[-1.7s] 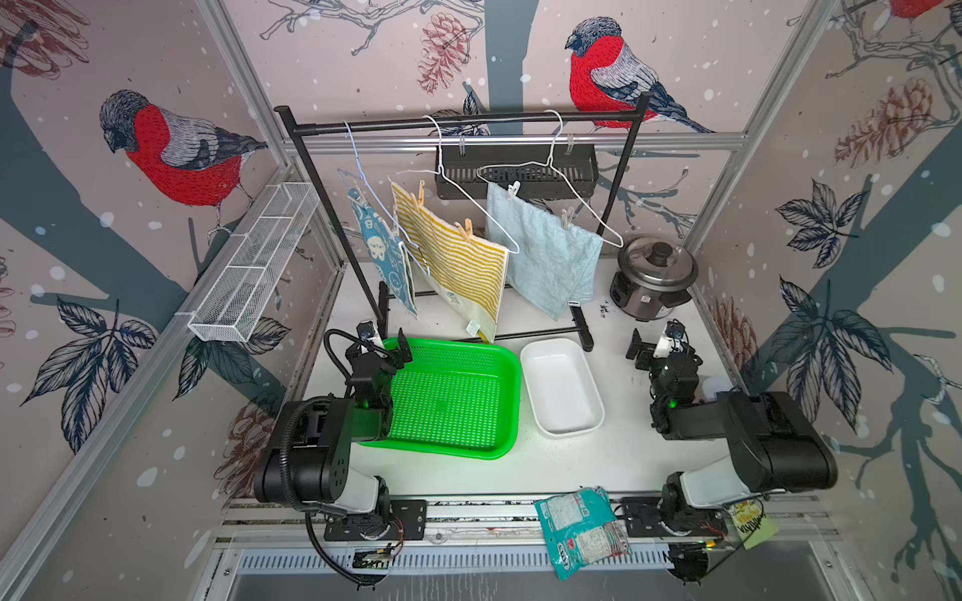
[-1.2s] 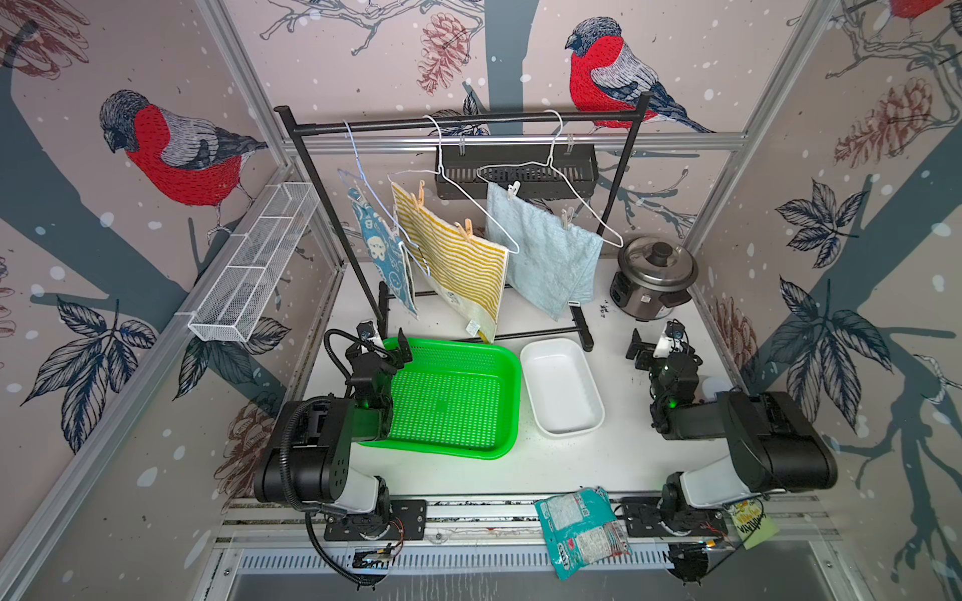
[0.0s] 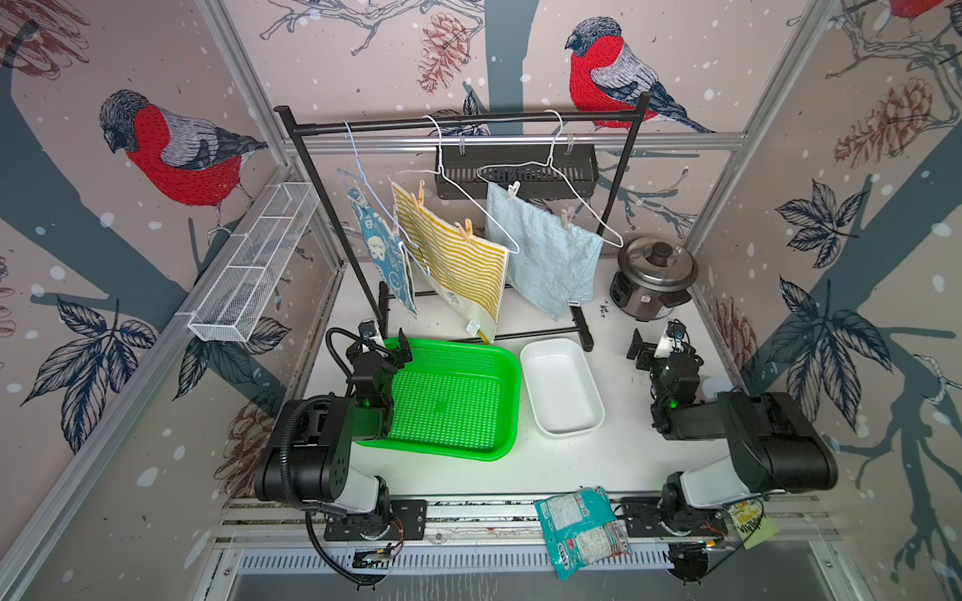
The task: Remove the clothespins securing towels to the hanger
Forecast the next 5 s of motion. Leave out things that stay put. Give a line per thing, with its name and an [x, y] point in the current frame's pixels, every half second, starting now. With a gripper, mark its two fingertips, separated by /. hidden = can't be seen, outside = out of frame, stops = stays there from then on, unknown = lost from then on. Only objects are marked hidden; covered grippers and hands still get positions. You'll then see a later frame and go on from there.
light blue wire hanger: [379, 207] [379, 207] [379, 207] [379, 207] [379, 207] [379, 207] [379, 207] [380, 207] [389, 198] [412, 230] [427, 271]
teal patterned towel: [385, 252] [385, 252] [385, 252] [385, 252] [385, 252] [385, 252] [385, 252] [385, 252] [388, 249] [409, 266] [421, 300]
grey clothespin: [397, 233] [397, 233] [397, 233] [397, 233] [397, 233] [397, 233] [397, 233] [397, 233] [400, 222] [422, 249] [442, 289]
robot's left gripper: [364, 337]/[400, 330] [351, 330]/[389, 318] [341, 327]/[376, 308] [366, 297]/[398, 281] [344, 253]/[375, 235] [352, 222]/[361, 196] [371, 202]/[375, 180] [379, 187]/[380, 179] [384, 173]/[384, 171] [406, 197]/[407, 196] [424, 268]/[425, 268]
robot's right gripper: [637, 332]/[675, 338] [658, 312]/[699, 323] [664, 302]/[702, 313] [599, 303]/[630, 296] [545, 335]/[574, 313] [535, 346]/[564, 320] [538, 344]/[568, 319] [538, 342]/[569, 317] [535, 343]/[565, 319] [537, 339]/[569, 317] [543, 307]/[576, 287]

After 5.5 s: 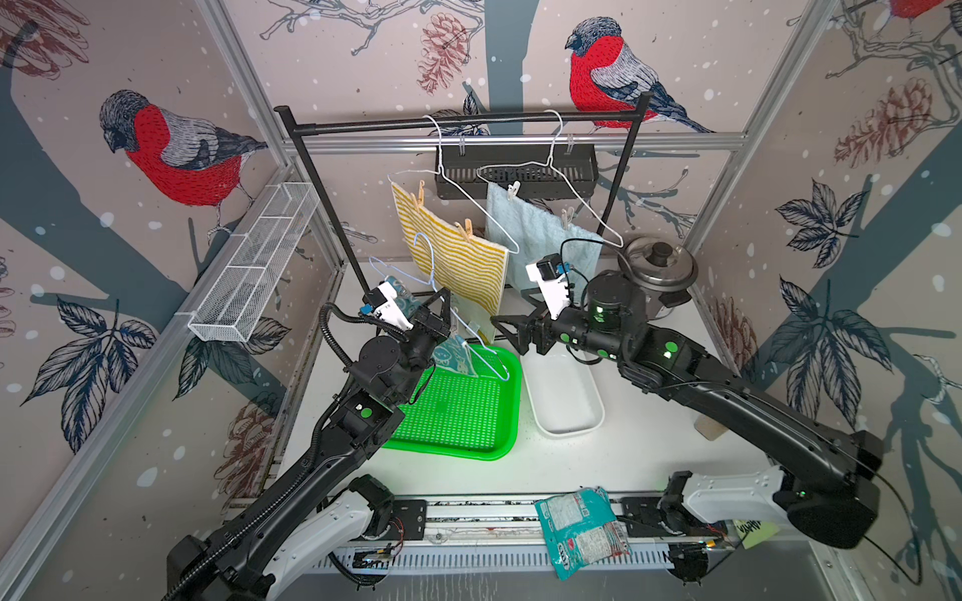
light blue wire hanger: [442, 313] [442, 314] [443, 314] [455, 314] [473, 314] [483, 316] [485, 320] [488, 323] [483, 328] [475, 331] [470, 330]
teal patterned towel: [433, 334] [437, 343] [438, 345] [447, 354] [462, 367] [469, 374] [471, 377] [474, 379] [472, 382] [467, 383] [464, 384]
grey clothespin: [461, 329] [463, 332] [464, 333] [473, 335] [487, 337] [494, 339] [495, 340] [496, 342] [492, 344] [486, 346] [482, 347]
robot's left gripper: [445, 290]/[446, 289] [447, 292]/[448, 291] [448, 293]/[449, 292] [441, 291]/[452, 284] [418, 293]/[447, 295] [388, 300]/[430, 303] [405, 294]/[447, 312] [424, 301]/[455, 332] [418, 296]/[448, 327] [436, 306]/[450, 324] [439, 311]/[442, 316]
robot's right gripper: [492, 320]/[519, 295] [457, 332]/[480, 310] [456, 328]/[462, 322] [465, 326]/[466, 325] [481, 321]/[482, 320] [498, 326]/[499, 325] [506, 327]/[507, 326] [505, 331]/[505, 330] [496, 339]/[497, 338] [490, 340]/[490, 339] [487, 338]/[487, 337]

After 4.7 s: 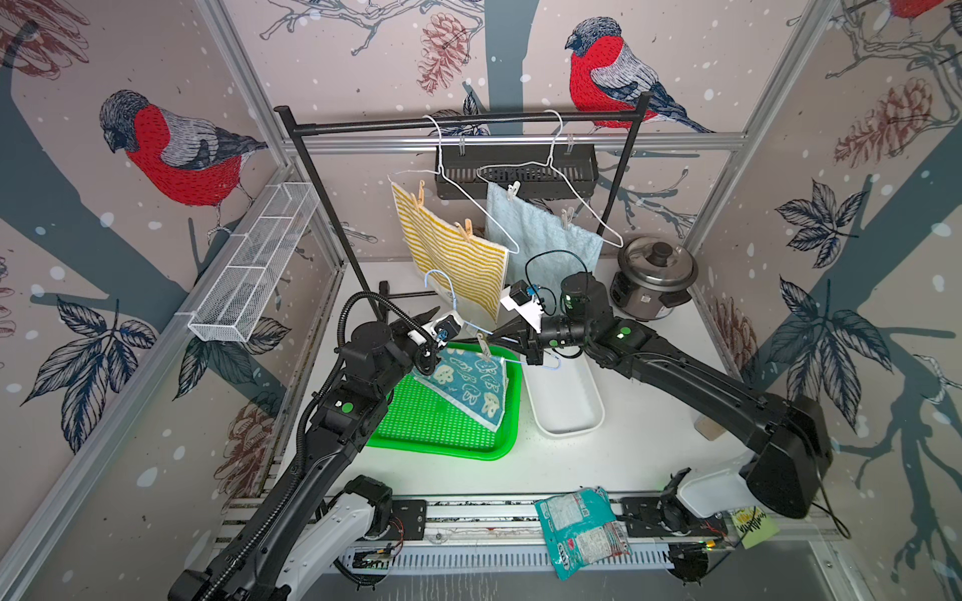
robot's left gripper: [438, 308]/[448, 320] [438, 316]/[439, 317] [431, 319]/[432, 321] [428, 327]/[429, 328] stops
robot's right gripper: [489, 339]/[489, 338] [486, 336]/[486, 335] [483, 336]/[488, 321] [496, 363]/[507, 334] [473, 389]/[483, 353] [469, 383]/[482, 349] [469, 372]/[484, 339] [461, 373]/[472, 343] [468, 372]/[475, 349] [470, 364]/[474, 351] [470, 360]/[473, 352]

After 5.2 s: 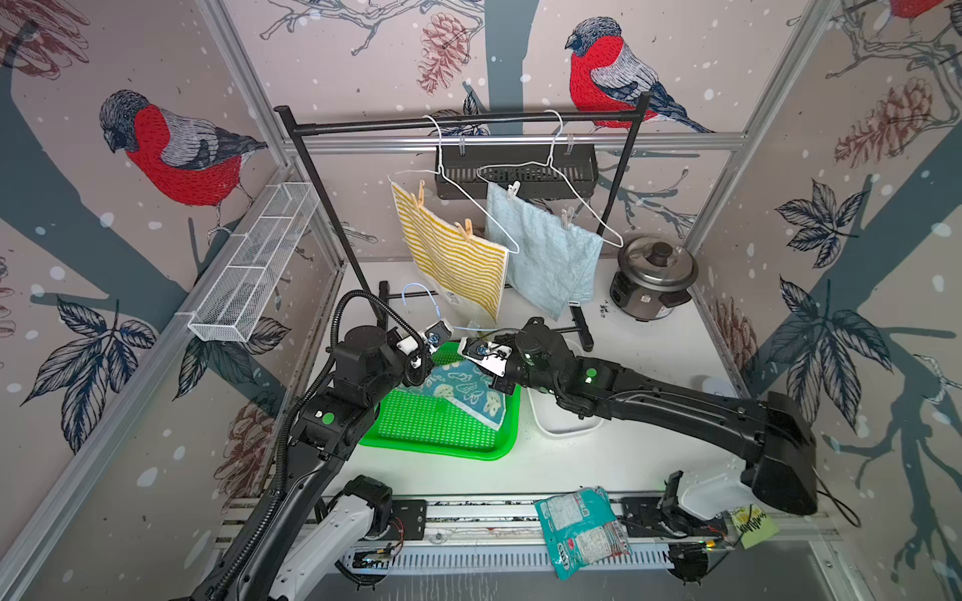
grey clothespin: [475, 352] hidden hidden hidden hidden hidden hidden hidden hidden [556, 389] [556, 389]
robot's right gripper: [470, 359]/[472, 351] [463, 348]/[466, 341] [468, 345]/[472, 339] [466, 331]/[471, 325] [486, 334]/[490, 329] [556, 330]/[562, 327] [568, 362]/[573, 360] [551, 377]/[556, 376] [545, 370]/[563, 366] [556, 335]/[582, 321] [546, 333]/[570, 305]

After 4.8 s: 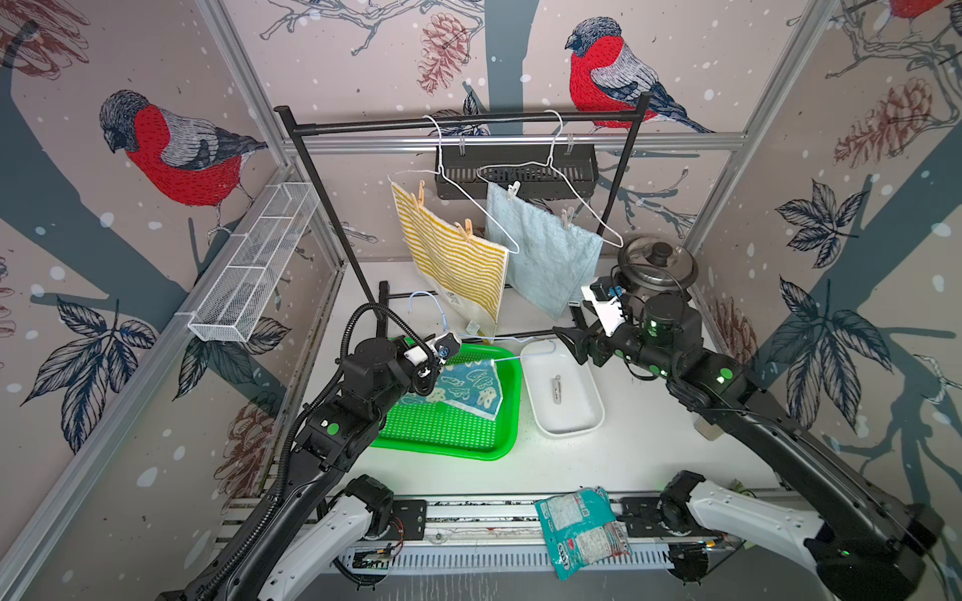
light blue wire hanger: [467, 343] [476, 349] [480, 350] [481, 352] [481, 355] [485, 353] [496, 339] [499, 334] [489, 330] [483, 328] [482, 328]
beige clothespin: hidden hidden hidden hidden hidden hidden [438, 346] [439, 343] [425, 337] stops
robot's left gripper: [434, 336]/[435, 337] [445, 342]/[446, 344] [449, 342]/[450, 344] [451, 343]/[452, 345] [451, 342]/[452, 344] [423, 318]/[447, 344] [385, 322]/[429, 342] [381, 338]/[410, 340] [392, 340]/[409, 338] [399, 339]/[412, 337] [414, 339]/[424, 337]
robot's right gripper: [555, 329]/[582, 305] [513, 338]/[531, 307] [476, 343]/[488, 319] [458, 347]/[464, 333] [456, 344]/[456, 343] [463, 345]/[464, 343] [488, 331]/[488, 329] [494, 325]/[495, 324] [482, 317]/[482, 315] [476, 320]/[476, 318] [472, 321]/[473, 319]

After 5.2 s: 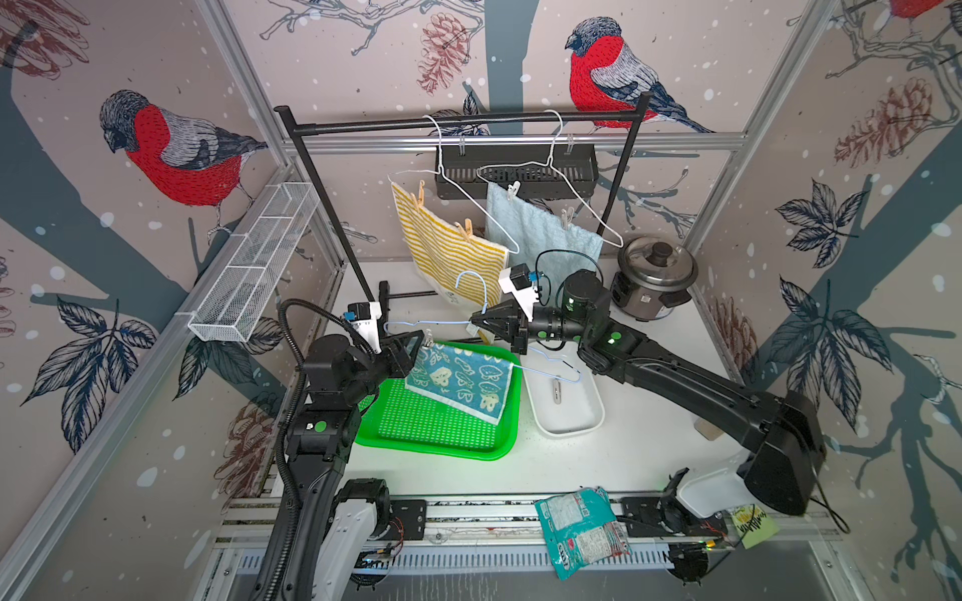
light blue wire hanger: [481, 328] [486, 330] [489, 332] [489, 335] [488, 340] [487, 348] [486, 353] [484, 352] [476, 343] [477, 348] [481, 358]
teal patterned towel: [460, 380] [465, 380] [471, 382] [471, 385] [472, 389] [472, 393] [472, 396] [471, 395] [466, 380] stops
beige clothespin: [428, 337] [437, 338] [442, 343] [441, 348] [440, 355] [440, 363] [440, 370] [439, 372] [435, 364] hidden hidden
robot's left gripper: [411, 334]/[422, 333] [406, 334]/[424, 340] [404, 344]/[431, 367] [408, 331]/[438, 368] [414, 330]/[441, 368] [412, 327]/[438, 362] [424, 336]/[439, 357] [434, 352]/[436, 355] [433, 352]/[434, 354] [435, 355]/[436, 357] [441, 362]/[442, 364]
robot's right gripper: [473, 320]/[473, 318] [480, 319]/[481, 317] [483, 322]/[483, 320] [482, 326]/[483, 324] [481, 330]/[481, 328] [482, 342]/[482, 340] [480, 345]/[480, 343] [479, 342]/[479, 339] [489, 362]/[495, 318] [494, 356]/[499, 311] [492, 358]/[492, 330]

